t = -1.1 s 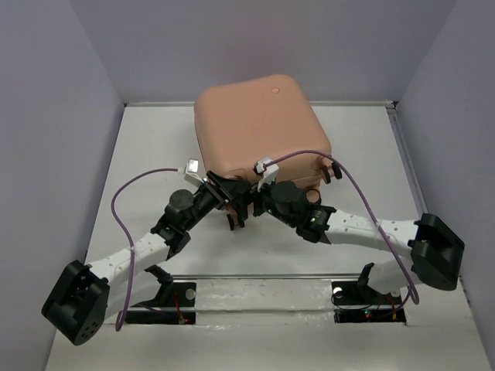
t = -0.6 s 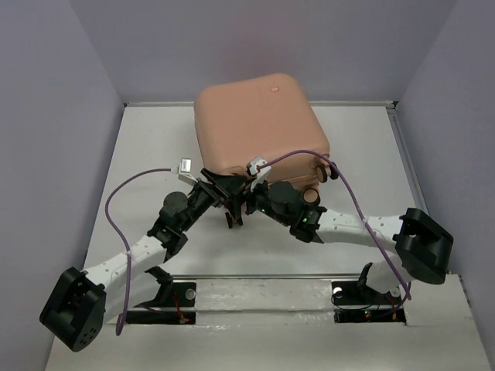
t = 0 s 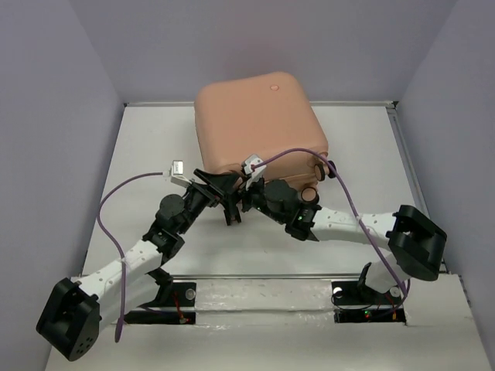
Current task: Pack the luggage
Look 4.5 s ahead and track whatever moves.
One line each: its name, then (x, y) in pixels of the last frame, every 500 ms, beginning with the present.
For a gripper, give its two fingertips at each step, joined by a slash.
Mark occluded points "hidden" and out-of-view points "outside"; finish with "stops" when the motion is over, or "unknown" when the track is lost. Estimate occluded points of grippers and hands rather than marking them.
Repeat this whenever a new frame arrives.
robot's left gripper: (231, 182)/(239, 174) (220, 180)/(230, 174) (214, 212)/(222, 210) (221, 194)/(231, 193) (221, 185)/(230, 184) (226, 184)/(226, 184) (214, 185)/(214, 185) (203, 175)/(204, 174) (137, 152)/(158, 144) (146, 168)/(170, 164)
robot's right gripper: (217, 193)/(236, 178) (221, 182)/(235, 173) (222, 178)/(236, 170) (222, 179)/(235, 171) (221, 179)/(235, 171) (221, 180)/(233, 173) (236, 185)/(249, 178) (242, 189)/(251, 182) (204, 193)/(207, 190) (256, 171)/(280, 155)

